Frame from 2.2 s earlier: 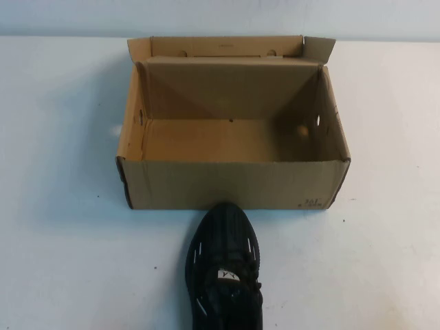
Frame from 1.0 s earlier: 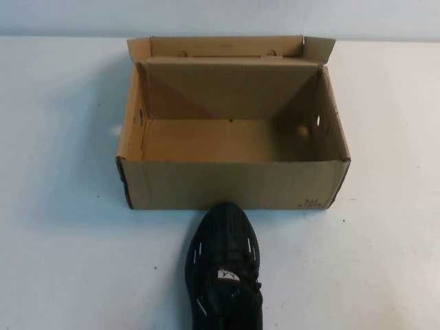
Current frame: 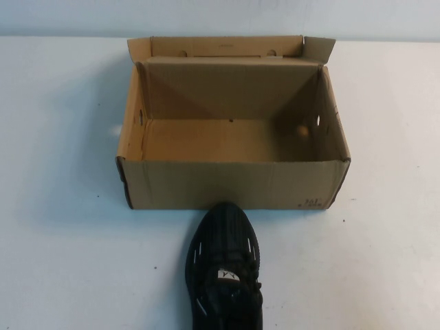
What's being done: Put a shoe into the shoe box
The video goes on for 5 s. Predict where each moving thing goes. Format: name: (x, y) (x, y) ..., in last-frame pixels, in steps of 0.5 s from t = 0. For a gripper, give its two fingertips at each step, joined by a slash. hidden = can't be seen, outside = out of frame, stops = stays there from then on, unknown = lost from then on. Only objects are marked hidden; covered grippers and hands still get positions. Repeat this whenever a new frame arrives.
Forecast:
black sneaker: (224, 276) (224, 276) (224, 276) (224, 276) (224, 276) (224, 276) (224, 276) (224, 276) (224, 276) (222, 276) (213, 276)
robot's right gripper: outside outside outside outside outside (394, 178)/(394, 178) (297, 262)/(304, 241) (241, 282)/(245, 249) (223, 292)/(227, 262) (222, 283)/(223, 276) (218, 268)/(218, 267)

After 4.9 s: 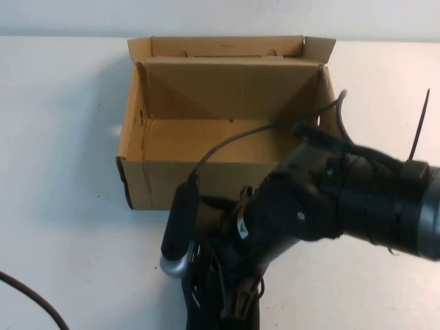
black sneaker: (221, 276) (190, 272) (154, 241) (130, 217) (121, 199) (148, 184) (141, 179) (138, 181) (143, 190) (140, 201) (141, 199)
robot's left gripper: outside outside outside/(11, 294) outside outside/(39, 293) (29, 173)/(75, 242) (44, 168)/(88, 240) (89, 163)/(126, 224) (113, 186)/(118, 192) (114, 187)/(117, 191) (118, 191)/(120, 194)
robot's right gripper: (219, 273)/(219, 272) (191, 244)/(192, 243) (165, 191)/(166, 190) (159, 154)/(160, 153) (151, 139)/(152, 138) (178, 131)/(179, 131) (170, 124)/(172, 124) (165, 129)/(166, 129) (166, 144)/(167, 143) (153, 149)/(159, 145) (117, 128)/(141, 88)

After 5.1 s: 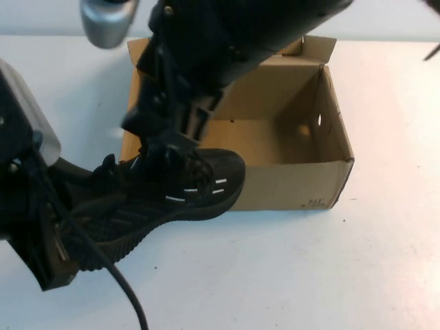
black sneaker: (142, 199) (131, 200) (127, 221) (125, 243) (123, 248) (138, 244) (184, 212) (203, 156) (221, 100) (227, 103) (232, 108)
robot's left gripper: (118, 194)/(120, 198) (97, 170)/(99, 175) (79, 211)/(81, 217) (84, 228)/(85, 234) (85, 228)/(86, 234) (83, 201)/(91, 230) (38, 84)/(92, 142) (19, 105)/(21, 107) (85, 184)/(85, 185) (108, 183)/(108, 183) (109, 187)/(109, 187)
robot's right gripper: (138, 127)/(152, 81) (162, 123)/(170, 68) (230, 207)/(231, 155) (194, 221)/(198, 165) (177, 242)/(177, 194) (180, 223)/(180, 219) (222, 195)/(223, 191) (244, 121)/(245, 119) (235, 75)/(236, 72) (234, 75)/(235, 73) (236, 88)/(237, 86)

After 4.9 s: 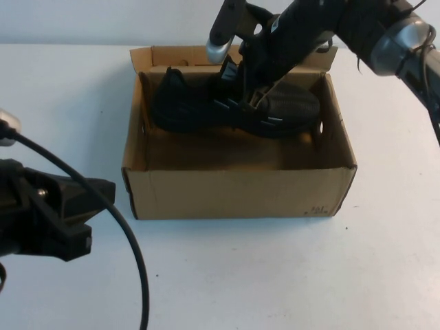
black sneaker: (232, 106) (229, 117) (228, 128) (230, 133) (231, 133) (230, 136) (229, 132) (228, 128) stops
cardboard shoe box: (237, 134) (238, 133) (239, 132) (239, 132) (239, 132) (239, 132) (238, 129) (238, 124) stops
robot's left gripper: (109, 186)/(109, 186) (110, 188)/(110, 188) (110, 190)/(110, 190) (111, 191)/(111, 191) (112, 195)/(112, 195) (116, 208)/(116, 208) (70, 260)/(70, 260) outside outside outside outside
robot's right gripper: (238, 87)/(239, 85) (233, 102)/(234, 100) (233, 110)/(234, 108) (233, 114)/(235, 112) (232, 113)/(236, 108) (228, 96)/(240, 82) (253, 13)/(253, 12) outside outside outside (427, 1)/(427, 1)

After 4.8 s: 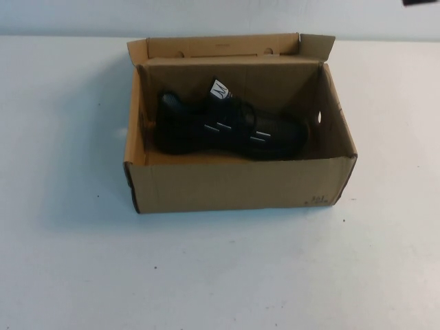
robot's left gripper: outside outside outside outside outside outside (15, 324)/(15, 324) outside outside stops

